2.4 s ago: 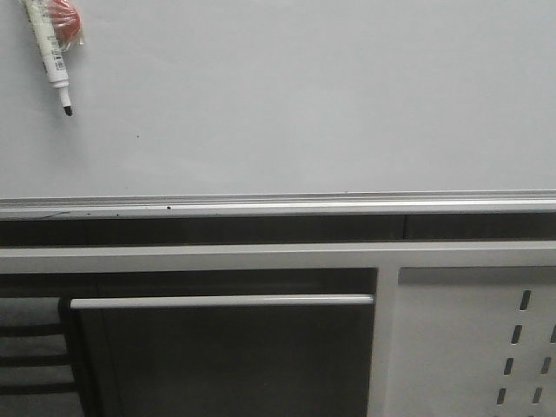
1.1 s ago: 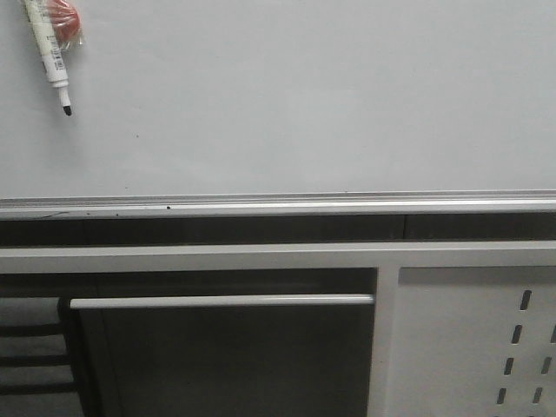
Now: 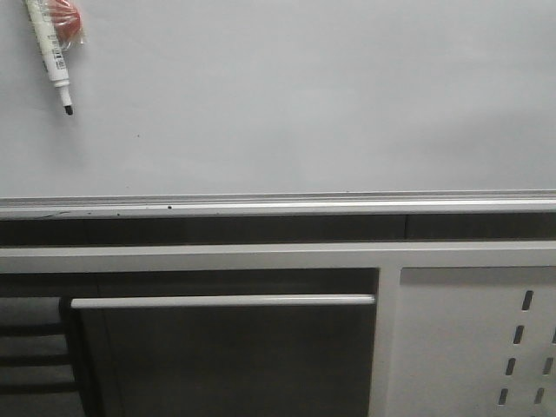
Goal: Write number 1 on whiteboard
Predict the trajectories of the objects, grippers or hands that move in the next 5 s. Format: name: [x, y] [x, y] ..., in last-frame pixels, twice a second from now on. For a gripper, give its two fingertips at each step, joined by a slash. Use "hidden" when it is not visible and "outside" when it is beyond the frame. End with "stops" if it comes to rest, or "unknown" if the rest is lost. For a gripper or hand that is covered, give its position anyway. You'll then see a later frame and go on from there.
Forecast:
white marker with red magnet: [41, 22] [41, 22] [41, 22] [42, 24] [73, 48] [270, 99] [304, 93] [337, 88] [374, 71] [418, 36] [407, 0]
left gripper: outside [55, 3]/[13, 0] [58, 14]/[19, 13] [69, 23]/[36, 22] [96, 42]/[67, 41] [298, 124]/[268, 99] [333, 114]/[306, 84] [369, 104]/[344, 70] [390, 97]/[367, 61] outside outside

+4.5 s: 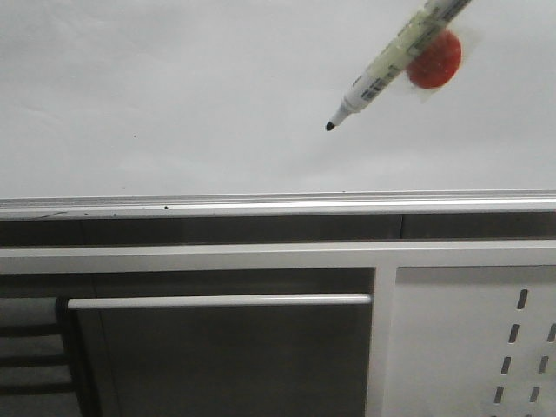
white marker with red magnet: [418, 36] [407, 0] [370, 13] [328, 14] [286, 16] [243, 17] [251, 21] [209, 4] [91, 0] [88, 3] [101, 6]
left gripper: outside outside outside outside outside [273, 14]/[245, 0] [290, 37]/[258, 14] [244, 8]/[211, 3] [119, 0]/[85, 0] [119, 7]/[81, 17] [126, 9]/[90, 22]

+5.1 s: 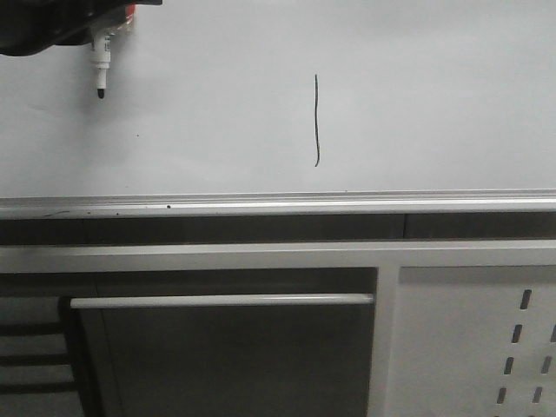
left gripper: [126, 9]/[90, 23] [131, 10]/[94, 24] [152, 17]/[115, 35] outside outside outside outside outside outside outside outside

